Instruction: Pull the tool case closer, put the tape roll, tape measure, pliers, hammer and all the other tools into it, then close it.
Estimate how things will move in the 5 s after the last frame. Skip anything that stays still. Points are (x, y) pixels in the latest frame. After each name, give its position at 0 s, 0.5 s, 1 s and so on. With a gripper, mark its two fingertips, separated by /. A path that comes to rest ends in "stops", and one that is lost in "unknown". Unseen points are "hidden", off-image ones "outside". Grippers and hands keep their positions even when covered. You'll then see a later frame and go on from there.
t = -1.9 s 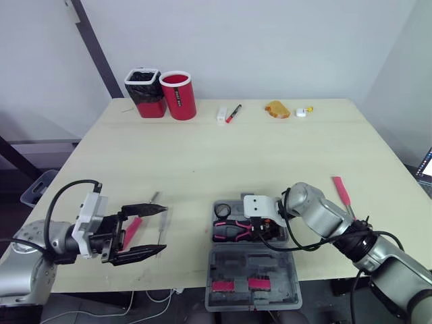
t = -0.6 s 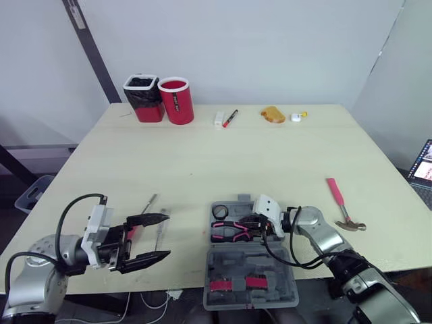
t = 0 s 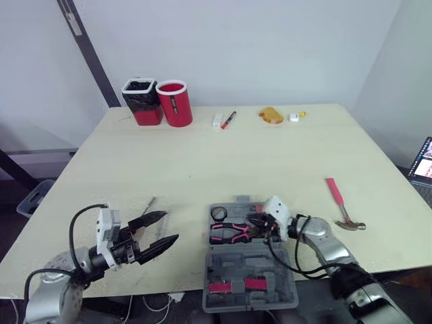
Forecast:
grey tool case: (252, 255) (252, 255) (252, 255) (252, 255) (252, 255) (252, 255) (253, 252) (254, 241) (254, 228) (254, 223) (254, 223)
pink and black pliers: (242, 232) (242, 232) (242, 232) (242, 232) (242, 232) (242, 232) (244, 229) (245, 220) (245, 209) (246, 205) (246, 205)
left gripper: (168, 213)/(179, 235) (134, 229)/(157, 238) (133, 236)/(154, 249) (151, 241)/(166, 252) (198, 244)/(198, 245) (211, 245)/(211, 246) (218, 242)/(218, 243) (221, 232)/(221, 234) (222, 221)/(222, 222) (223, 217)/(223, 218) (223, 216)/(223, 217)
right gripper: (246, 217)/(248, 232) (320, 216)/(305, 232) (339, 221)/(322, 240) (336, 229)/(323, 246) (300, 244)/(300, 246) (290, 245)/(290, 247) (285, 243)/(285, 245) (283, 234)/(283, 235) (281, 220)/(281, 221) stops

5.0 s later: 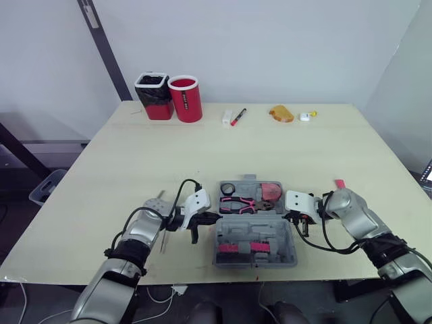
clear tester screwdriver: (162, 232) (162, 232) (162, 232) (162, 232) (162, 232) (162, 232) (162, 232) (166, 230) (170, 232) (174, 237) (177, 240)
left gripper: (223, 216)/(223, 217) (223, 216)/(223, 217) (202, 219)/(202, 220) (176, 218)/(183, 220) (157, 213)/(173, 217) (138, 209)/(164, 213) (152, 219)/(176, 220) (160, 223)/(175, 222) (159, 222)/(172, 225) (153, 220)/(172, 231) (148, 213)/(171, 221)
right gripper: (281, 217)/(281, 218) (282, 218)/(282, 219) (303, 219)/(302, 222) (314, 215)/(311, 227) (310, 209)/(305, 232) (305, 202)/(298, 238) (295, 197)/(290, 232) (291, 194)/(287, 230) (293, 196)/(289, 232) (296, 198)/(292, 235) (298, 199)/(294, 235)

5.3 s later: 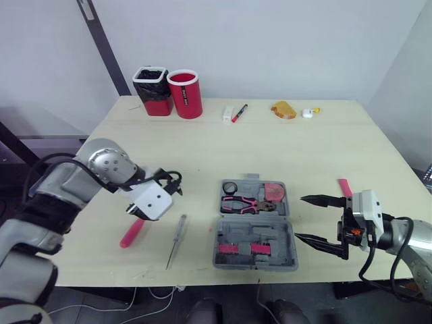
clear tester screwdriver: (177, 240) (177, 240) (177, 240) (187, 241) (191, 241) (191, 241) (193, 240) (191, 239) (189, 236) (189, 232) (191, 225)
left gripper: (146, 204)/(170, 201) (157, 213)/(180, 216) (168, 223)/(190, 231) (177, 226)/(195, 233) (174, 227)/(189, 233) (184, 232)/(197, 240) (194, 236)/(201, 242) (192, 234)/(197, 237) (187, 230)/(192, 232) (187, 226)/(191, 227) (190, 222)/(194, 224)
right gripper: (300, 198)/(294, 234) (303, 200)/(300, 236) (307, 202)/(306, 238) (308, 204)/(308, 239) (309, 204)/(308, 240) (311, 203)/(310, 238) (311, 204)/(311, 239) (311, 205)/(310, 240) stops

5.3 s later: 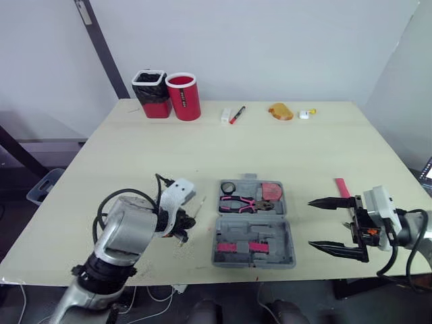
clear tester screwdriver: (192, 221) (186, 213) (185, 212) (186, 212) (187, 213) (186, 213) (186, 213) (212, 206) (242, 220) (245, 221) (247, 222)
left gripper: (192, 220)/(195, 222) (184, 213)/(188, 214) (183, 211)/(187, 212) (184, 212)/(188, 213) (185, 212)/(189, 213) (186, 212)/(190, 213) (186, 212)/(190, 213) (215, 203)/(217, 207) (237, 218)/(237, 223) (243, 219)/(244, 225) (244, 221)/(245, 226)
right gripper: (307, 204)/(308, 242) (307, 202)/(308, 241) (308, 201)/(308, 239) (309, 200)/(307, 237) (310, 198)/(307, 235) (306, 195)/(303, 232) (303, 192)/(300, 229) (324, 206)/(321, 242) (340, 213)/(335, 250) stops

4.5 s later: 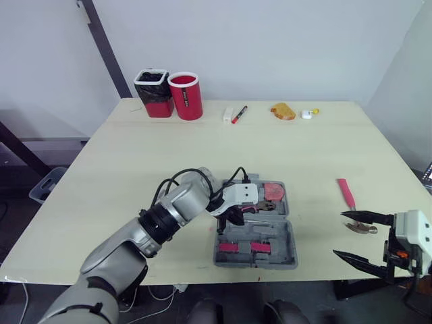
left gripper: (243, 219)/(244, 225) (244, 221)/(245, 226) (246, 222)/(246, 228) (247, 222)/(248, 227) (249, 217)/(249, 221) (250, 215)/(250, 218) (249, 215)/(249, 217) (216, 207)/(219, 209) (144, 222)/(160, 223) (114, 248)/(141, 252) (141, 223)/(162, 235)
right gripper: (340, 213)/(333, 250) (341, 215)/(333, 252) (341, 216)/(333, 253) (341, 216)/(332, 253) (340, 216)/(329, 252) (339, 215)/(328, 250) (335, 209)/(323, 243) (330, 192)/(312, 216) (354, 203)/(330, 217) (384, 234)/(361, 248) (368, 216)/(348, 229)

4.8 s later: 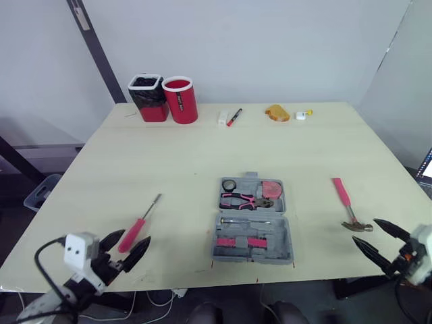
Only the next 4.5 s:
pink-handled hammer: (347, 205) (347, 205) (347, 205) (347, 205) (344, 198) (296, 197) (260, 220) (252, 229) (250, 231) (250, 232)
left gripper: (125, 229)/(151, 236) (165, 212)/(180, 234) (198, 197)/(204, 231) (200, 193)/(207, 227) (203, 188)/(209, 222) (161, 196)/(163, 231) (138, 202)/(139, 237) (142, 206)/(143, 242) (148, 209)/(148, 246) (153, 211)/(153, 247)
right gripper: (373, 219)/(352, 236) (361, 212)/(343, 219) (352, 206)/(337, 205) (351, 208)/(342, 209) (347, 202)/(342, 204) (300, 197)/(299, 201) (267, 217)/(266, 222) (258, 226)/(258, 231) (256, 221)/(255, 230) (253, 218)/(252, 224)

